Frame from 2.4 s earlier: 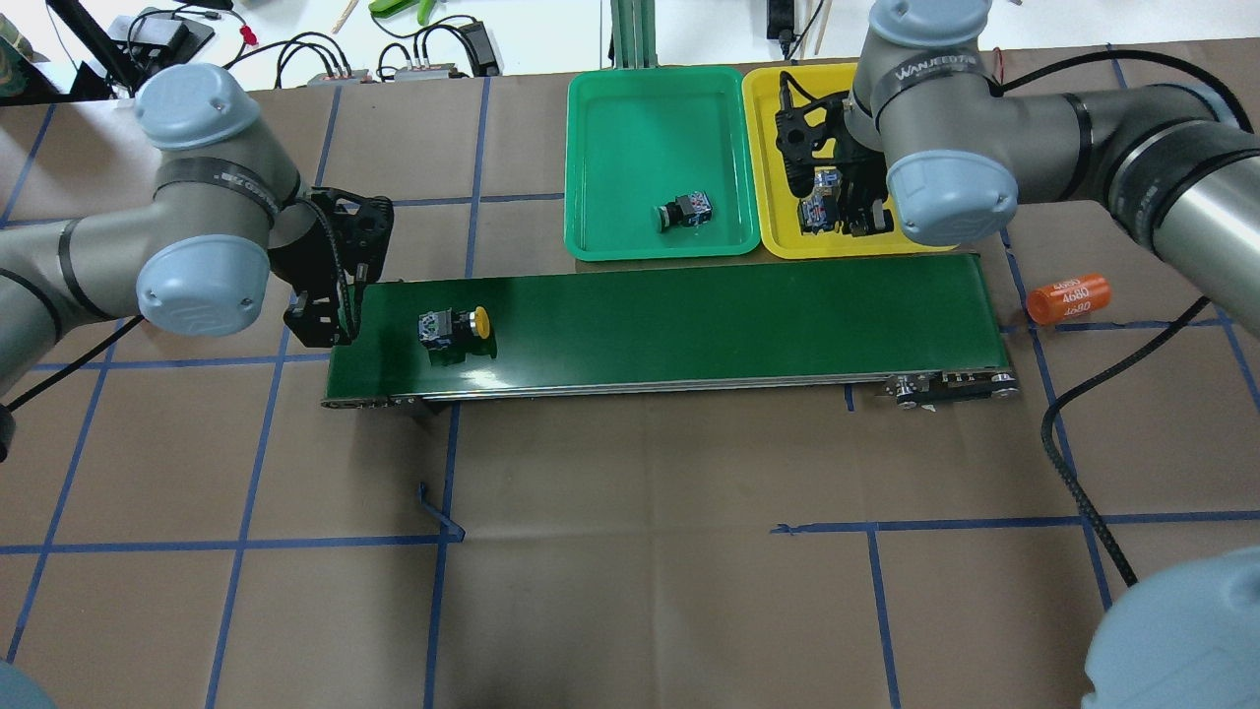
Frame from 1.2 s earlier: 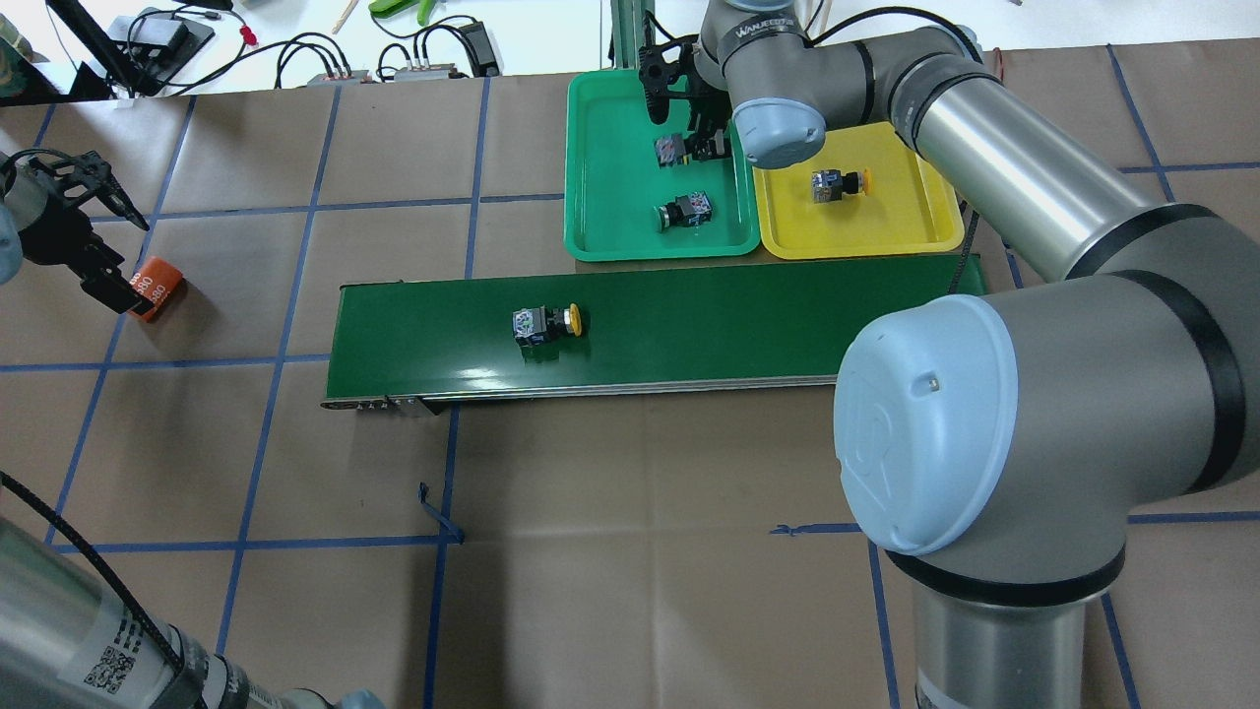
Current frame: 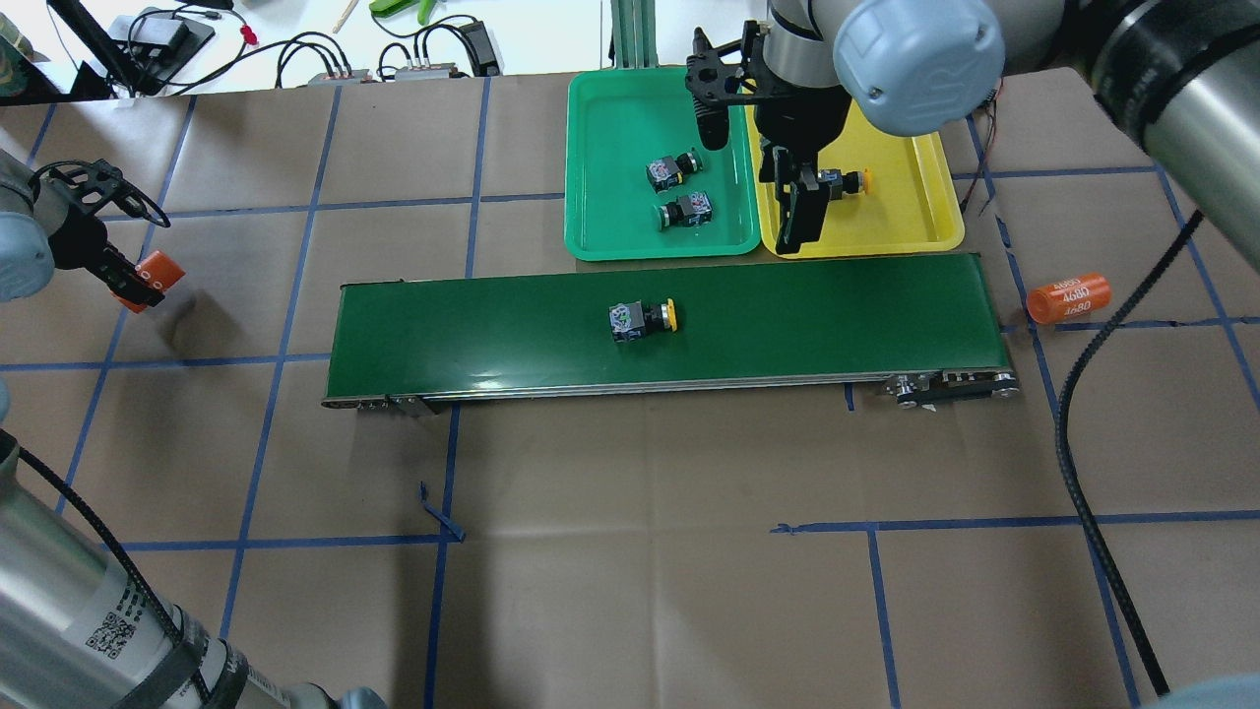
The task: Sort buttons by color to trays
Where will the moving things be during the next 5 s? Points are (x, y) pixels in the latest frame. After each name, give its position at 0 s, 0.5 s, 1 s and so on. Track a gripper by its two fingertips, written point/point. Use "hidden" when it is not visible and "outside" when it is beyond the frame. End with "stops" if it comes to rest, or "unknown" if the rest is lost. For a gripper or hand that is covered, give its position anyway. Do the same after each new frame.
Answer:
yellow push button: (642, 319) (684, 317) (725, 316) (767, 311) (810, 306) (854, 283) (859, 190) (844, 140) (840, 143) (833, 154) (833, 154)
orange cylinder marked 4680: (150, 280) (236, 279) (323, 278) (379, 294) (417, 319) (453, 335) (493, 325) (535, 322) (578, 322) (622, 319) (664, 317)
robot's left gripper: (140, 280)/(159, 300) (188, 246)/(199, 274) (303, 250)/(302, 284) (401, 300)/(394, 334) (427, 327)/(418, 362) (425, 307)/(415, 366) (378, 295)/(394, 363) (326, 294)/(381, 347) (294, 310)/(381, 334) (286, 327)/(384, 324) (282, 313)/(383, 302)
robot's right gripper: (784, 248)/(770, 182) (764, 290)/(760, 223) (739, 329)/(739, 263) (766, 351)/(762, 287) (814, 341)/(808, 297) (859, 299)/(854, 270) (870, 200)/(863, 170) (848, 149)/(843, 122) (854, 148)/(847, 111) (881, 168)/(867, 108) (864, 234)/(849, 171)

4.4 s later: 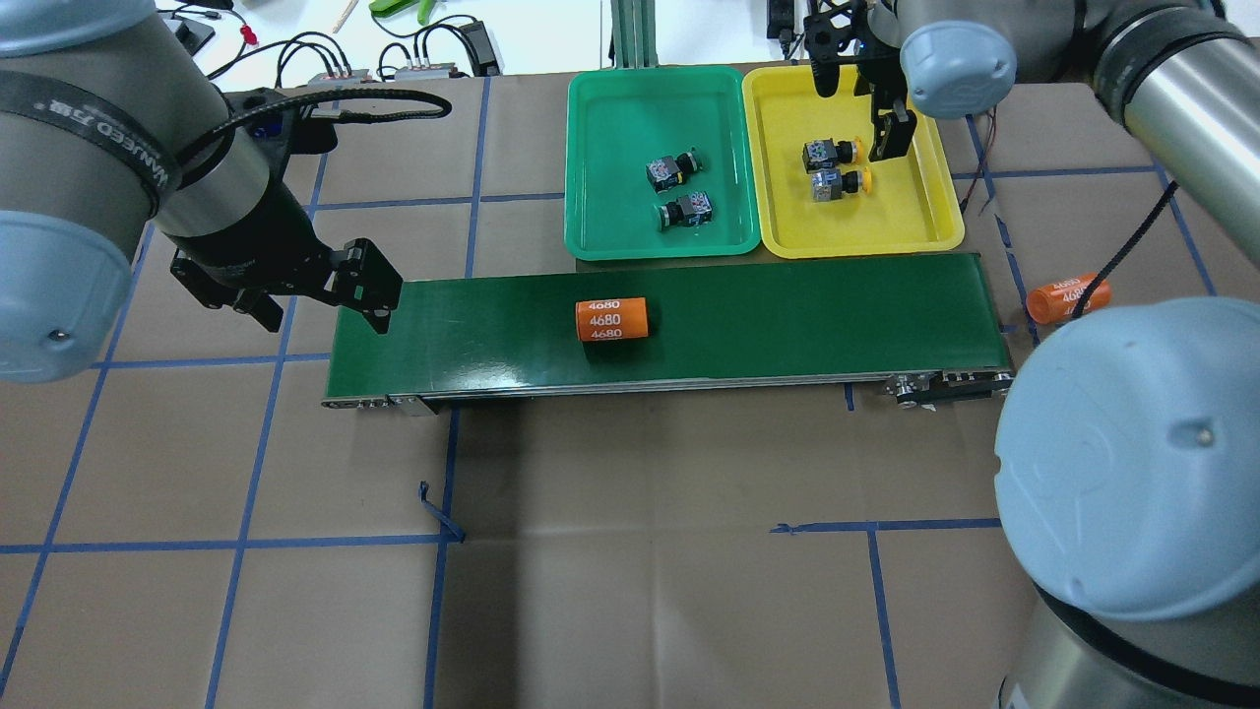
orange cylinder marked 4680: (612, 319) (654, 318) (695, 316) (737, 314) (780, 313) (823, 311) (867, 308) (908, 305) (951, 303) (1000, 307) (1058, 337)
robot's left gripper: (286, 323)/(383, 325) (287, 320)/(386, 311) (271, 290)/(373, 279) (268, 281)/(370, 270) stops
robot's right gripper: (876, 159)/(864, 98) (868, 218)/(852, 156) (860, 294)/(845, 225) (862, 286)/(853, 209) (862, 239)/(902, 163) (863, 205)/(954, 163) (878, 262)/(984, 254) (894, 261)/(1002, 256) (899, 230)/(1013, 228) (891, 209)/(1004, 207) (889, 204)/(1001, 202)

